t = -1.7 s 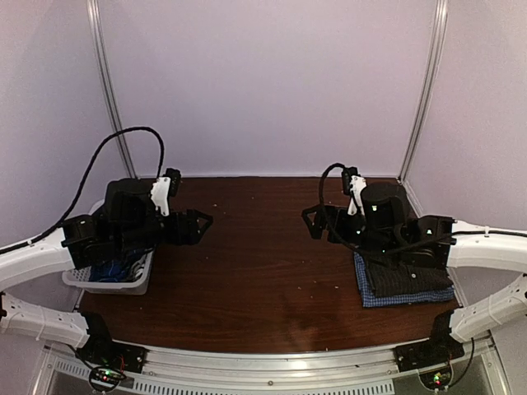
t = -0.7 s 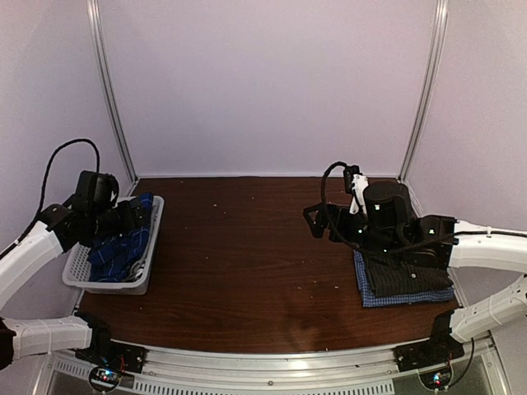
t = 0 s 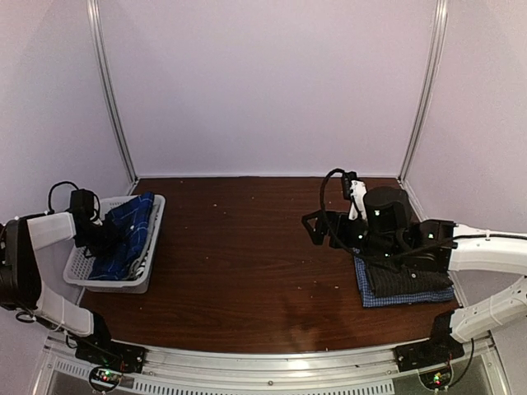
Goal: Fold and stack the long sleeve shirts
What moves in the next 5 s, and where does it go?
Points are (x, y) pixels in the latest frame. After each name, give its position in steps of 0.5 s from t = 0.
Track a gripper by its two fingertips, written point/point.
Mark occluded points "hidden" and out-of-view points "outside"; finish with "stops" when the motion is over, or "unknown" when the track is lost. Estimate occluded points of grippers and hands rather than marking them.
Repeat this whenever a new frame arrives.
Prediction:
blue plaid long sleeve shirt: (124, 238) (154, 225) (184, 213) (224, 229) (229, 251) (235, 263) (245, 267) (245, 267) (245, 267) (245, 271) (244, 275)
left gripper: (120, 237)/(113, 250) (148, 213)/(142, 224) (176, 189)/(172, 198) (217, 198)/(213, 206) (245, 223)/(238, 235) (262, 231)/(254, 245) (260, 236)/(252, 249) (246, 249)/(238, 260) (234, 253)/(226, 263) (221, 259)/(216, 268) (214, 263)/(211, 271)
right gripper: (301, 219)/(315, 244) (302, 215)/(316, 241) (303, 212)/(317, 238) (303, 214)/(317, 239) (296, 221)/(308, 245) (290, 232)/(301, 254) (270, 266)/(279, 284) (244, 295)/(251, 309) (253, 283)/(260, 296) (283, 243)/(287, 257) (267, 258)/(272, 273)

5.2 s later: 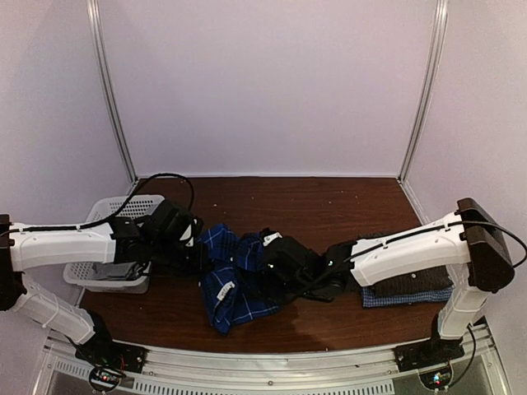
blue plaid long sleeve shirt: (244, 276) (244, 276) (245, 270) (259, 242) (274, 238) (270, 245) (267, 250) (267, 250) (267, 250) (266, 256) (263, 268)
left gripper: (213, 263)/(210, 271) (212, 263)/(209, 271) (215, 262)/(212, 270) (236, 260)/(232, 268) (279, 266)/(275, 275) (262, 247)/(258, 258) (244, 236)/(240, 248) (233, 243)/(229, 253) (232, 248)/(228, 255) (225, 277)/(221, 283) (210, 307)/(204, 314)
right gripper: (249, 280)/(257, 295) (240, 291)/(246, 303) (249, 268)/(254, 276) (285, 203)/(288, 212) (295, 183)/(298, 195) (289, 214)/(295, 227) (290, 239)/(296, 252) (299, 247)/(304, 258) (302, 251)/(307, 260) (303, 277)/(308, 286) (308, 318)/(315, 330)

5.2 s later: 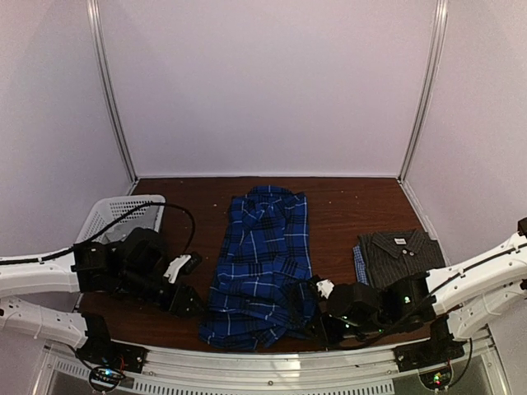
left gripper: (205, 307)/(199, 314) (225, 291)/(218, 300) (230, 322)/(222, 329) (234, 315)/(227, 324) (255, 266)/(247, 277) (279, 270)/(271, 281) (275, 269)/(268, 278) (267, 267)/(261, 274) (259, 265)/(253, 272) (253, 255)/(248, 261) (243, 235)/(238, 243)
right gripper: (308, 326)/(316, 338) (306, 300)/(314, 315) (293, 319)/(301, 331) (288, 328)/(297, 341) (297, 279)/(305, 296) (301, 263)/(309, 281) (298, 266)/(306, 283) (289, 271)/(297, 286) (277, 278)/(283, 290) (281, 264)/(287, 275) (291, 240)/(297, 250)

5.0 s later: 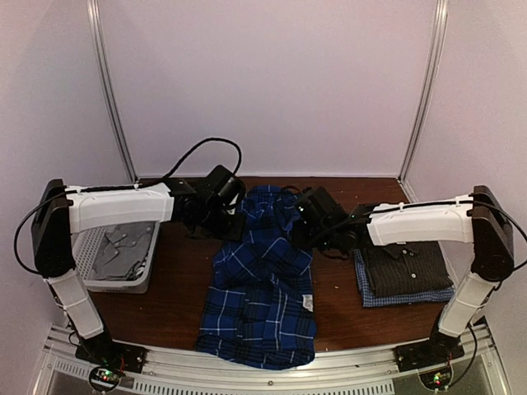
blue plaid long sleeve shirt: (261, 279) (264, 267) (266, 263) (264, 248) (264, 245) stops
left gripper: (242, 234)/(237, 241) (191, 155)/(186, 162) (152, 130)/(147, 137) (130, 126)/(124, 133) (154, 146)/(146, 153) (177, 166)/(167, 174) (218, 232)/(209, 241) (253, 290)/(244, 300) (244, 294)/(236, 303) (217, 296)/(211, 304) (202, 300)/(197, 307)
right gripper: (291, 239)/(297, 248) (349, 169)/(355, 179) (400, 144)/(406, 153) (404, 130)/(409, 140) (370, 161)/(376, 172) (336, 192)/(342, 205) (301, 244)/(308, 256) (272, 289)/(280, 300) (274, 293)/(282, 303) (255, 297)/(263, 306) (247, 298)/(254, 308)

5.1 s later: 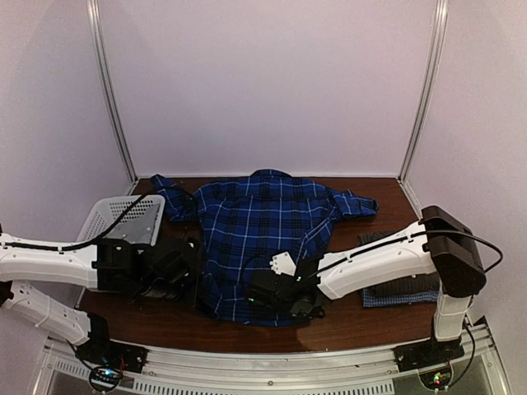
blue plaid long sleeve shirt: (263, 244) (264, 248) (267, 252) (267, 256) (268, 260) (268, 261) (269, 259) (270, 255) (269, 249) (268, 260) (268, 261)
left gripper: (200, 300)/(195, 308) (188, 306)/(183, 313) (188, 310)/(183, 317) (185, 305)/(179, 312) (185, 317)/(178, 325) (190, 326)/(183, 334) (194, 325)/(189, 332) (204, 305)/(199, 312) (207, 288)/(201, 294) (194, 308)/(186, 315) (213, 282)/(205, 290)
right gripper: (246, 299)/(253, 308) (316, 306)/(321, 315) (342, 312)/(348, 322) (331, 306)/(339, 317) (306, 323)/(315, 333) (276, 339)/(284, 349) (268, 336)/(274, 345) (278, 326)/(285, 334) (303, 295)/(311, 304) (305, 312)/(317, 321) (289, 303)/(301, 313)

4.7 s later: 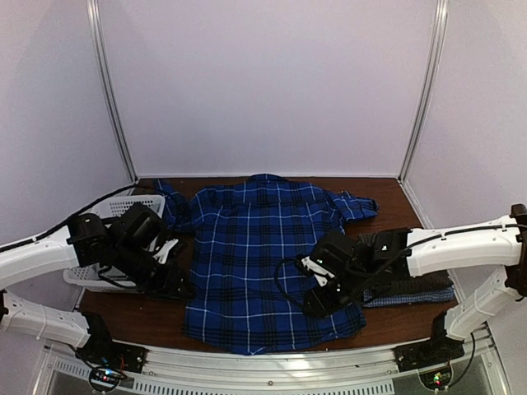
blue plaid long sleeve shirt: (268, 261) (268, 261) (265, 265) (260, 266) stops
left gripper: (196, 291)/(189, 300) (229, 274)/(220, 282) (208, 302)/(200, 309) (193, 301)/(185, 309) (195, 288)/(188, 297) (205, 270)/(195, 280) (207, 261)/(196, 270) (205, 260)/(194, 270) (205, 262)/(194, 272) stops
right gripper: (302, 310)/(315, 318) (278, 297)/(288, 308) (267, 325)/(278, 336) (299, 320)/(310, 332) (316, 314)/(327, 326) (344, 237)/(350, 251) (363, 211)/(369, 224) (360, 220)/(368, 229) (359, 218)/(366, 227) (357, 214)/(363, 223) (357, 198)/(363, 208)

